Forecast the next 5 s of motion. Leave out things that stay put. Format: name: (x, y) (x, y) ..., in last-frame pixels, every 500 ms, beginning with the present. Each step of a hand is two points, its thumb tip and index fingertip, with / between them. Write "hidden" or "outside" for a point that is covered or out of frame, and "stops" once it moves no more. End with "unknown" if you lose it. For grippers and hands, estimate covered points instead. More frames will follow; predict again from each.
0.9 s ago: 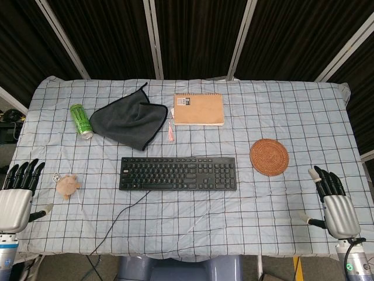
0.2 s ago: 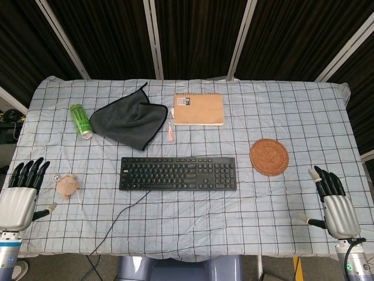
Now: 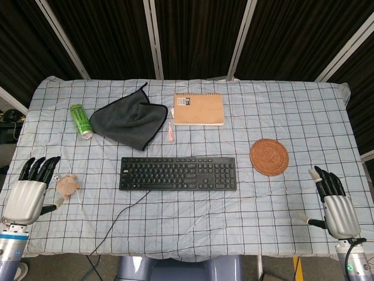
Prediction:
left robot hand: (63, 199)/(60, 157) (82, 178)/(93, 153) (109, 174)/(122, 153) (121, 177)/(132, 157) (126, 177)/(136, 161) (129, 176)/(139, 159) (130, 177)/(140, 164) (130, 178)/(140, 166) (128, 179)/(138, 168) (128, 180)/(138, 169) (130, 177)/(140, 160)

